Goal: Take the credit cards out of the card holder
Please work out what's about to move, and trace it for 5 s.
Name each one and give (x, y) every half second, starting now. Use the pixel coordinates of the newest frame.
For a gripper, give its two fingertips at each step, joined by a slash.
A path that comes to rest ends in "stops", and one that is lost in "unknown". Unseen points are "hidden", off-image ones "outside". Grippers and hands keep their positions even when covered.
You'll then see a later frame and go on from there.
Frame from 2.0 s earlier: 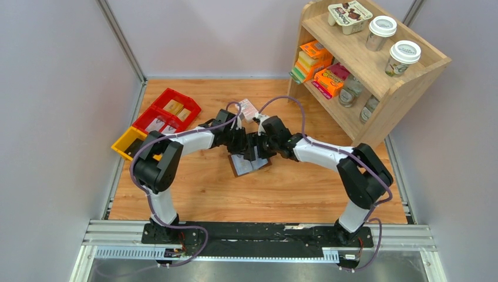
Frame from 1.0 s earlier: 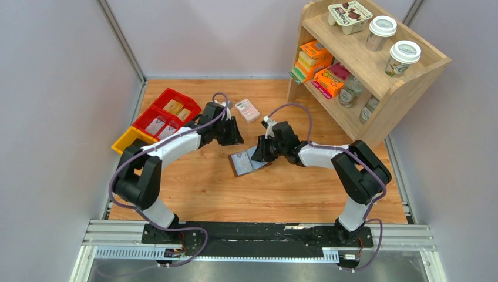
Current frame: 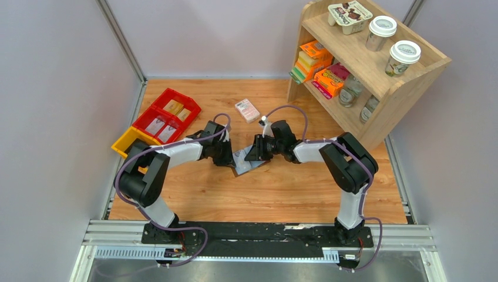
robot's right gripper: (245, 159)/(248, 159) (241, 155)/(241, 155) (237, 157)/(238, 157) (241, 157)/(242, 157) (248, 155)/(248, 155) (248, 156)/(250, 157) (245, 157)/(247, 158) (246, 157)/(246, 157) (253, 159)/(253, 159) stops

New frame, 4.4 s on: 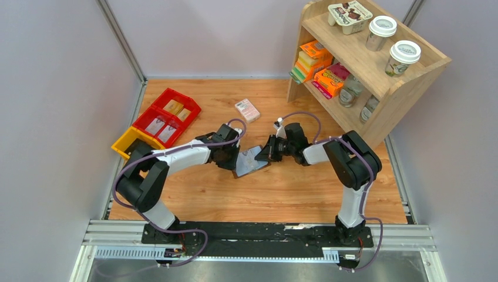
white credit card: (248, 161) (249, 161) (249, 161) (250, 160) (251, 143) (252, 127) (250, 119) (243, 118) (217, 117) (171, 127) (167, 129)
robot's left gripper: (233, 169)/(235, 169) (242, 163)/(243, 164) (244, 163)/(244, 163) (244, 163)/(244, 163) (237, 150)/(246, 151) (231, 137)/(243, 131) (242, 127)/(244, 121) (245, 121)/(245, 121) (221, 116)/(221, 116) (167, 131)/(167, 131) (158, 123)/(158, 123)
robot's right gripper: (255, 158)/(255, 158) (254, 158)/(254, 158) (251, 156)/(253, 157) (254, 154)/(254, 154) (262, 142)/(262, 142) (261, 120)/(261, 120) (255, 116)/(255, 116) (253, 116)/(253, 117) (258, 120)/(272, 121) (270, 134)/(288, 130) (270, 141)/(287, 134)

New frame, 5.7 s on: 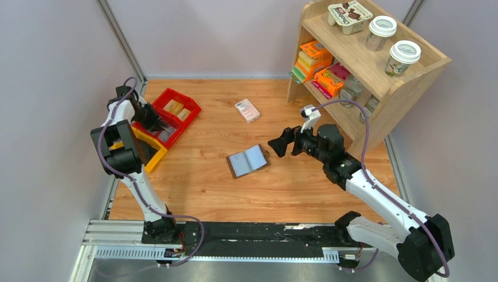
robot's left gripper: (165, 128)/(167, 126) (153, 127)/(165, 120) (189, 135)/(204, 134) (194, 155)/(208, 154) (199, 156)/(212, 155) (204, 155)/(217, 153) (226, 156)/(230, 156) (240, 162)/(242, 162) (240, 162)/(241, 162) (239, 163)/(240, 163) (232, 166)/(233, 166)
robot's right gripper: (269, 142)/(286, 135) (266, 143)/(283, 137) (241, 159)/(257, 149) (234, 168)/(245, 159) (238, 172)/(249, 163) (242, 166)/(246, 163) (247, 164)/(249, 164) (247, 166)/(248, 165) (257, 159)/(260, 158) (262, 150)/(271, 150) (242, 155)/(246, 155)

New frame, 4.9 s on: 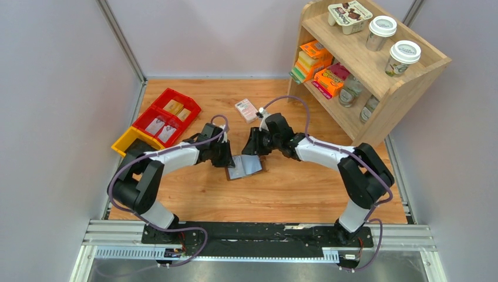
robot's right gripper: (243, 152)/(248, 152) (238, 158)/(242, 158) (239, 162)/(244, 163) (240, 162)/(246, 163) (242, 165)/(246, 165) (240, 162)/(242, 162) (241, 166)/(243, 167) (242, 165)/(243, 165) (243, 162)/(243, 162) (247, 165)/(247, 165) (248, 165)/(248, 165)

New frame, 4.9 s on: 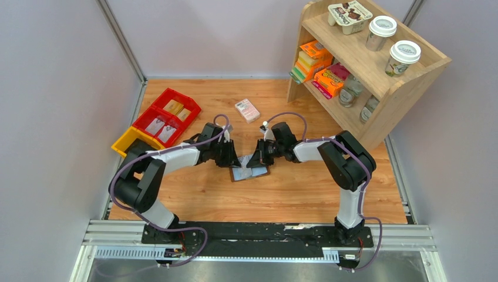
white credit card: (244, 166) (245, 166) (246, 166) (246, 165) (247, 164) (252, 155) (256, 145) (252, 132) (247, 123) (244, 122) (220, 118)
robot's left gripper: (239, 166)/(241, 166) (239, 168)/(239, 168) (239, 168)/(239, 168) (238, 168)/(238, 168) (238, 168)/(238, 168) (228, 166)/(230, 166) (219, 156)/(231, 154) (224, 140)/(233, 134) (232, 133)/(235, 127) (236, 126)/(236, 126) (218, 116)/(218, 116)
robot's right gripper: (248, 165)/(248, 165) (248, 166)/(250, 166) (251, 164)/(251, 164) (253, 163)/(254, 163) (250, 162)/(250, 163) (256, 159)/(256, 159) (259, 143)/(259, 143) (254, 130)/(254, 130) (249, 125)/(249, 125) (247, 123)/(247, 123) (250, 127)/(260, 130)

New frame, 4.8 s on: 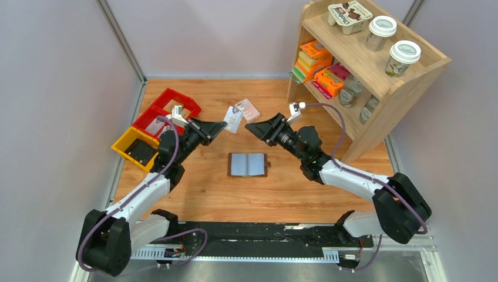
white credit card: (233, 119) (191, 117) (166, 130) (166, 132) (166, 132) (166, 133) (167, 133) hidden hidden hidden (167, 133)
robot's left gripper: (225, 122)/(225, 122) (186, 116)/(186, 116) (159, 127)/(159, 127) (162, 125)/(162, 125) (155, 131)/(161, 126) (149, 123)/(156, 118) (176, 137)/(184, 135) (182, 145)/(190, 143) (187, 144)/(195, 142) (195, 143)/(202, 142) (151, 148)/(170, 143)
robot's right gripper: (247, 125)/(252, 128) (261, 135)/(279, 134) (274, 140)/(295, 136) (274, 143)/(294, 137) (267, 149)/(287, 142) (245, 155)/(265, 146) (230, 168)/(249, 158) (234, 171)/(249, 162) (239, 168)/(247, 164) (244, 160)/(262, 153) (298, 128)/(324, 129)

